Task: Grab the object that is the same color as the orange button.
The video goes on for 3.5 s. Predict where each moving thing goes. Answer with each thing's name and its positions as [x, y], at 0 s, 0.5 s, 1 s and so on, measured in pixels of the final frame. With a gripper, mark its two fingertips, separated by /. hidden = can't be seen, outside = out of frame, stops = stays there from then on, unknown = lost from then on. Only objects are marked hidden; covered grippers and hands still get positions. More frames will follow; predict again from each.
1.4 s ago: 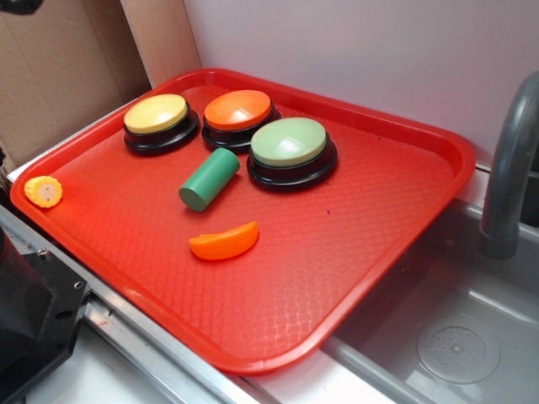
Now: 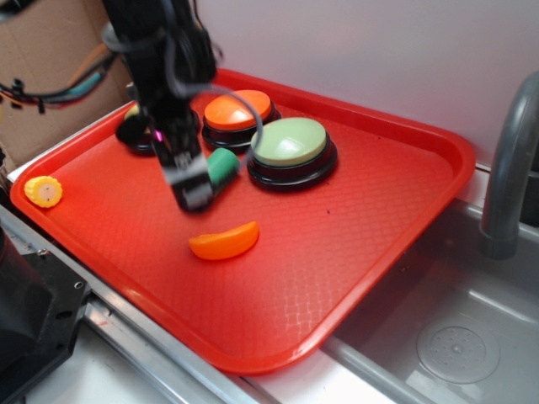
orange toy fruit slice: [225, 242] [226, 246] [226, 250] [227, 254] [222, 248] [215, 240] [189, 190] [165, 141]
robot's right gripper: [188, 153]/[208, 200] [219, 226]/[237, 279] [237, 243]/[253, 296] [241, 252]/[252, 290] [244, 254]/[254, 281] [227, 242]/[240, 267] [217, 191]/[234, 209] [161, 120]/[185, 128]

